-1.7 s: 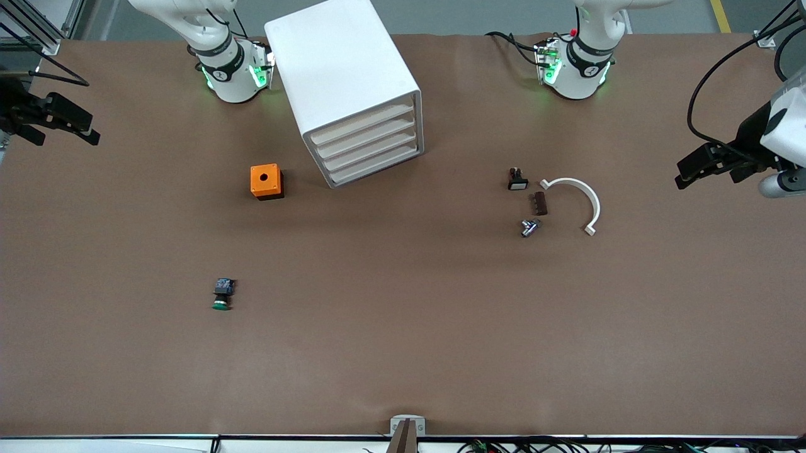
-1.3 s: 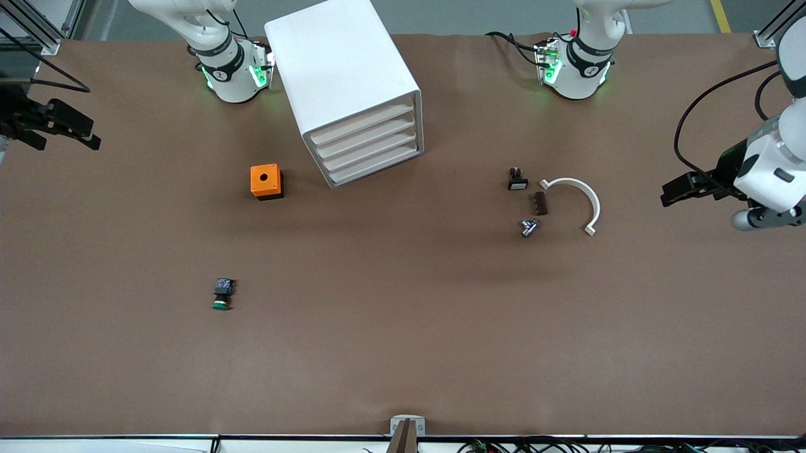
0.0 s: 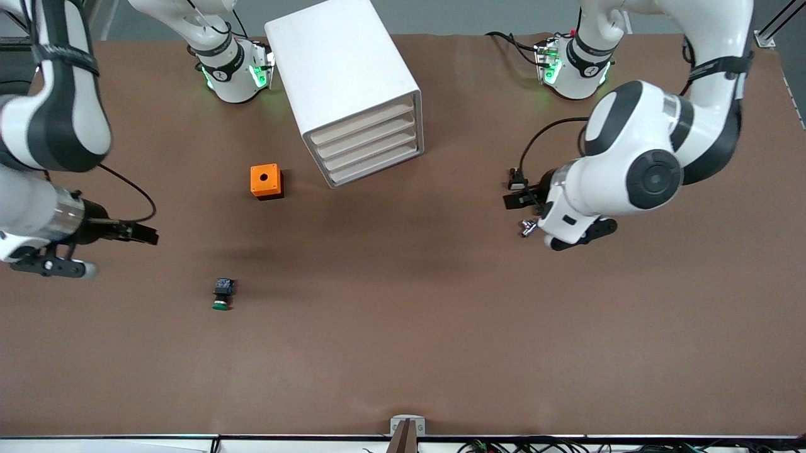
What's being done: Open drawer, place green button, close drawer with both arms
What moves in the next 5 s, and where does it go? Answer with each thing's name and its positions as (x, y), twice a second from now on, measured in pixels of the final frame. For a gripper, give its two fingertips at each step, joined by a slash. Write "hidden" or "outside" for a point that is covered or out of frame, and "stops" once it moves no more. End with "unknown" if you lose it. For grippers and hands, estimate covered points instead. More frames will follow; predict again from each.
green push button: (223, 294) (223, 294) (223, 294) (223, 294) (223, 294) (222, 294) (222, 294) (221, 284) (244, 263) (286, 235) (330, 205)
white drawer: (355, 133) (355, 133) (355, 133) (355, 133) (355, 133) (355, 133) (355, 133) (355, 133) (360, 141) (367, 153) (374, 164)
robot's left gripper: (509, 199)/(547, 186) (446, 200)/(474, 173) (415, 204)/(429, 171) (405, 201)/(408, 173) (393, 185)/(391, 166) (386, 163)/(386, 151) (383, 142)/(382, 132) (383, 133)/(383, 130) (391, 148)/(391, 146) (403, 170)/(403, 168) (417, 189)/(417, 186)
robot's right gripper: (115, 236)/(156, 241) (167, 265)/(202, 272) (196, 276)/(228, 285) (206, 279)/(236, 288) (208, 280)/(237, 289) (214, 284)/(236, 291) (218, 286)/(231, 290) (213, 277)/(227, 283) (246, 251)/(259, 260) (292, 223)/(303, 234) (337, 196)/(346, 209)

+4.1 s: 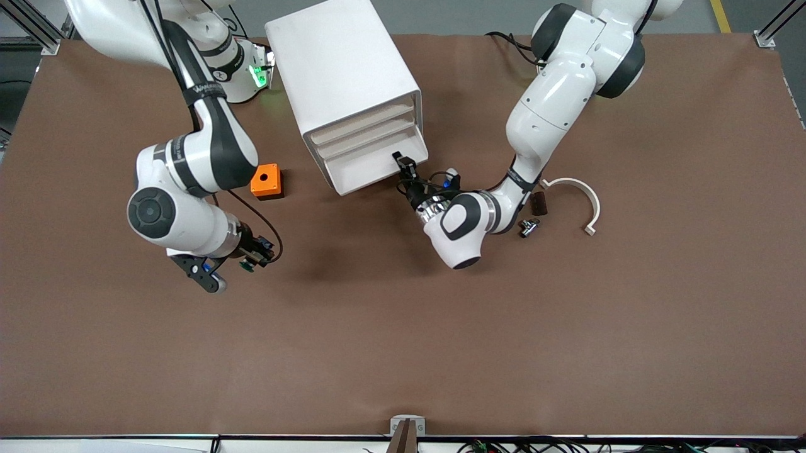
green push button: (254, 255) (299, 226) (343, 197) (381, 172) (396, 168) (404, 171) stops
white drawer: (363, 145) (369, 156) (376, 167) (380, 175) stops
robot's left gripper: (394, 154)/(394, 152) (407, 176)/(407, 173) (418, 191)/(418, 188) (420, 203)/(421, 191) (421, 228)/(433, 199) (439, 246)/(459, 216) (449, 269)/(472, 243) (441, 279)/(468, 257) (434, 283)/(463, 263) (418, 270)/(449, 255) (408, 261)/(439, 246)
robot's right gripper: (256, 244)/(268, 254) (307, 214)/(318, 226) (349, 187)/(358, 199) (386, 163)/(394, 175) (401, 160)/(408, 172) (407, 161)/(413, 172) (411, 163)/(418, 178) (401, 166)/(417, 193) (337, 195)/(363, 220) (238, 209)/(274, 227) (154, 215)/(196, 224)

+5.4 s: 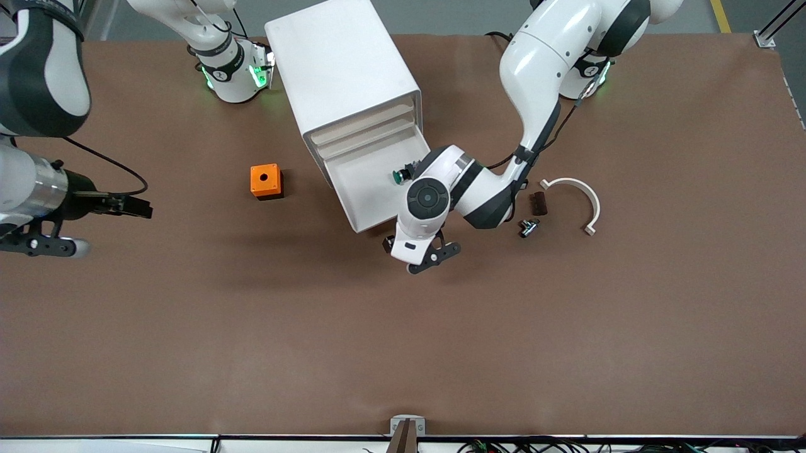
white drawer: (380, 175) (380, 175) (372, 161) (365, 149) (359, 139) (356, 135) stops
robot's left gripper: (395, 246)/(426, 232) (391, 232)/(421, 219) (380, 208)/(410, 197) (370, 194)/(401, 184) (365, 181)/(396, 172) (358, 169)/(389, 161) (356, 164)/(386, 156) (358, 173)/(389, 164) (374, 196)/(406, 183) (404, 201)/(438, 184) (444, 198)/(481, 180)
robot's right gripper: (105, 209)/(149, 213) (77, 207)/(122, 210) (74, 207)/(120, 210) (68, 208)/(115, 212) (69, 209)/(116, 212) (64, 203)/(112, 205) (51, 177)/(102, 179) (50, 154)/(102, 156) (58, 142)/(110, 142) (53, 143)/(104, 144) (52, 143)/(103, 145)

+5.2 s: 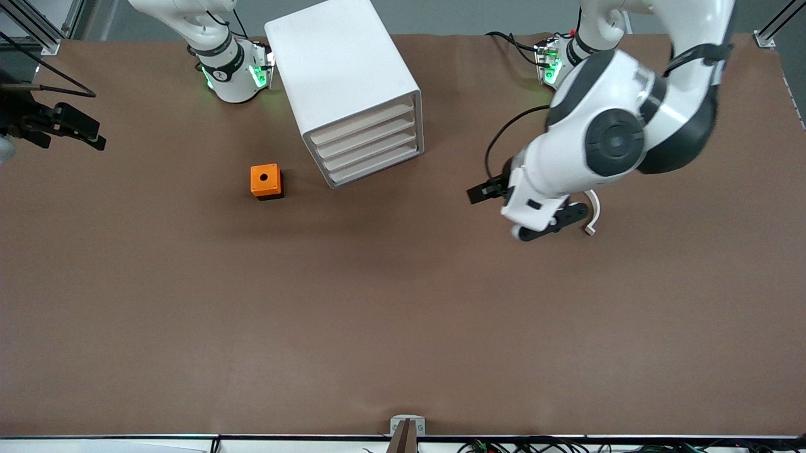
robot's left gripper: (476, 194)/(515, 179) (561, 176)/(604, 166) (602, 171)/(645, 163) (629, 179)/(672, 173) (636, 185)/(678, 178) (661, 185)/(705, 179) (669, 202)/(715, 198) (666, 196)/(712, 193) (668, 183)/(716, 181) (673, 171)/(722, 169) (674, 171)/(724, 169)

